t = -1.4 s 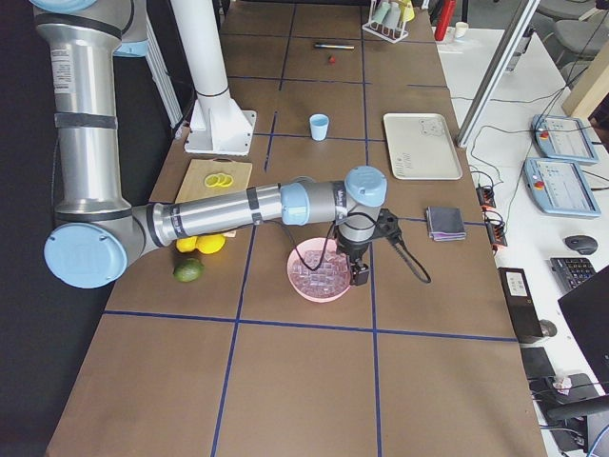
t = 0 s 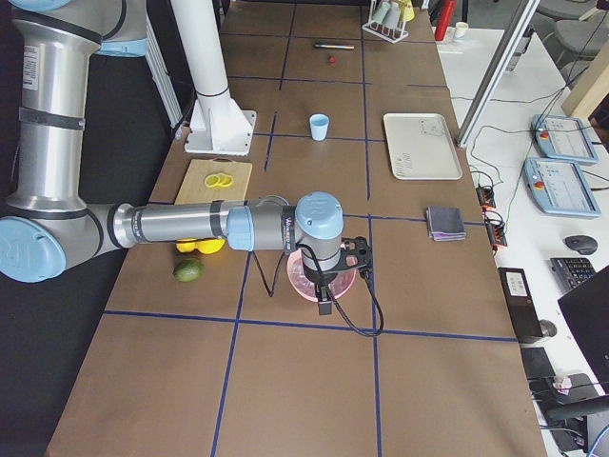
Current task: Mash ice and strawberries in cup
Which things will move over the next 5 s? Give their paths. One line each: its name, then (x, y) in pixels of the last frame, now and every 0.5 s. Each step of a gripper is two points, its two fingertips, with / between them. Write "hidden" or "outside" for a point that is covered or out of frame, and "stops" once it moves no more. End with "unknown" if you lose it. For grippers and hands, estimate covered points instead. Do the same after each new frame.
red strawberry: (331, 59) (331, 59) (331, 59) (331, 59) (331, 59) (331, 59) (331, 59) (331, 59) (334, 59) (341, 60) (344, 70)
robot's left gripper: outside (345, 5)/(342, 13) (341, 24)/(338, 32) (337, 41)/(335, 49) (333, 51)/(330, 60) (332, 54)/(329, 63) (333, 55)/(330, 65) (333, 58)/(331, 65) (333, 61)/(332, 64) (340, 60)/(338, 63) (349, 69)/(348, 72)

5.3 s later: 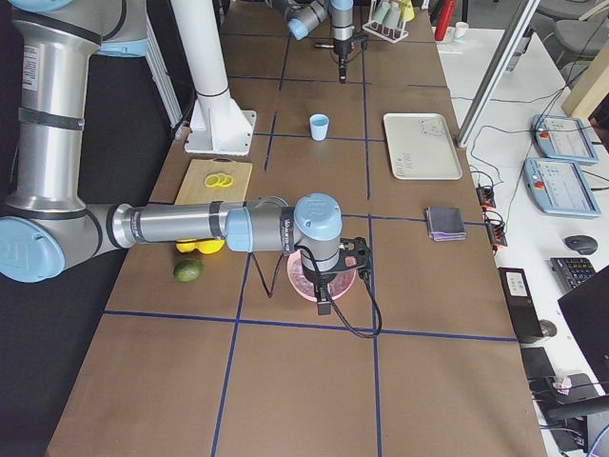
robot's left gripper: (343, 81)/(343, 85) (325, 99)/(325, 103) (317, 113)/(317, 118) (317, 109)/(318, 120) (323, 100)/(323, 113) (345, 62)/(341, 74) (355, 18)/(351, 26) (345, 4)/(342, 12) (347, 12)/(345, 20) (347, 30)/(346, 38) (343, 39)/(342, 48)

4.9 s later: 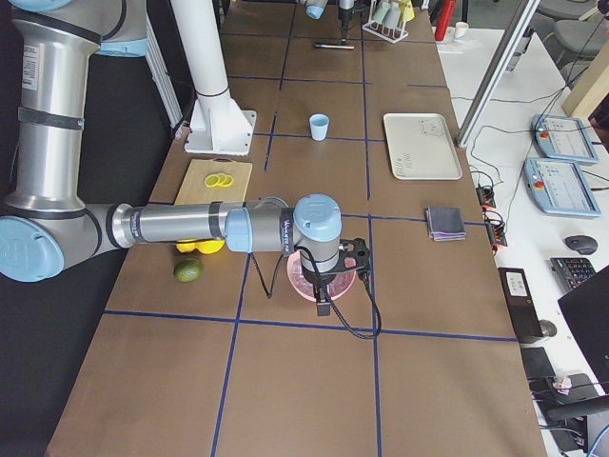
metal muddler with black tip: (334, 46) (334, 46) (334, 46) (336, 46) (345, 46) (354, 46) (361, 47) (354, 60) (347, 72) (343, 74) (340, 75)
robot's left gripper: (344, 38)/(343, 46) (342, 42)/(340, 50) (341, 43)/(340, 51) (341, 46)/(340, 52) (342, 49)/(341, 52) (353, 48)/(352, 51) (371, 47)/(369, 49) (379, 50)/(376, 50) (360, 71)/(354, 70) (348, 73)/(341, 72) (345, 71)/(337, 71)

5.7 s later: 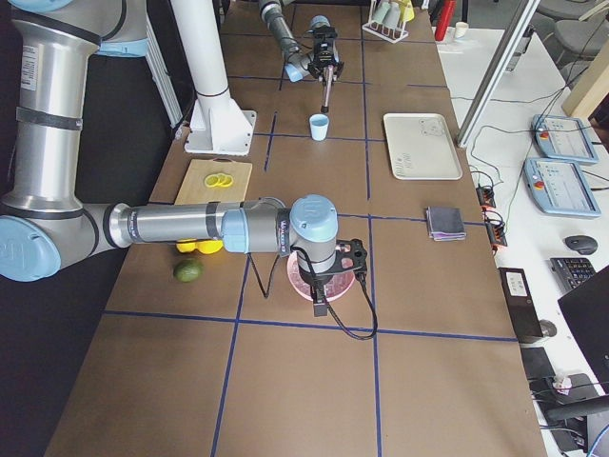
metal muddler with black tip: (327, 89) (324, 96) (320, 103) (325, 99) (339, 82) (352, 66) (354, 56) (357, 46) (355, 39) (349, 34) (343, 30)
robot's left gripper: (332, 86)/(324, 87) (324, 99)/(317, 100) (322, 104)/(315, 104) (327, 100)/(320, 101) (347, 81)/(340, 82) (358, 64)/(351, 65) (361, 58)/(354, 59) (366, 51)/(360, 54) (365, 40)/(361, 44) (361, 30)/(360, 34) (350, 32)/(350, 36)

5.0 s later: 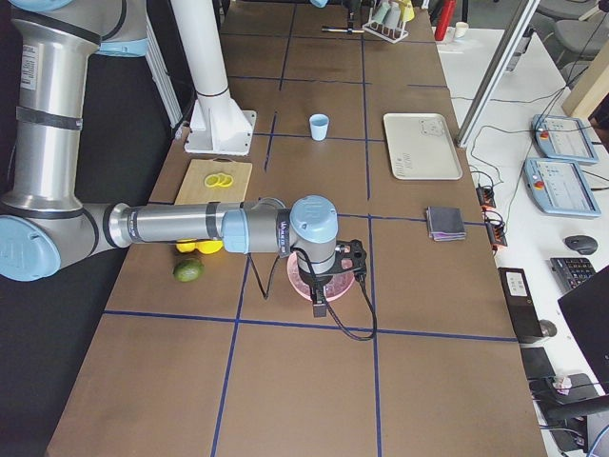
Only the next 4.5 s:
metal muddler with black tip: (343, 30) (340, 34) (338, 38) stops
robot's left gripper: (350, 33)/(349, 36) (345, 39)/(345, 42) (343, 41)/(342, 44) (343, 40)/(342, 46) (344, 34)/(343, 41) (352, 6)/(349, 14) outside stops

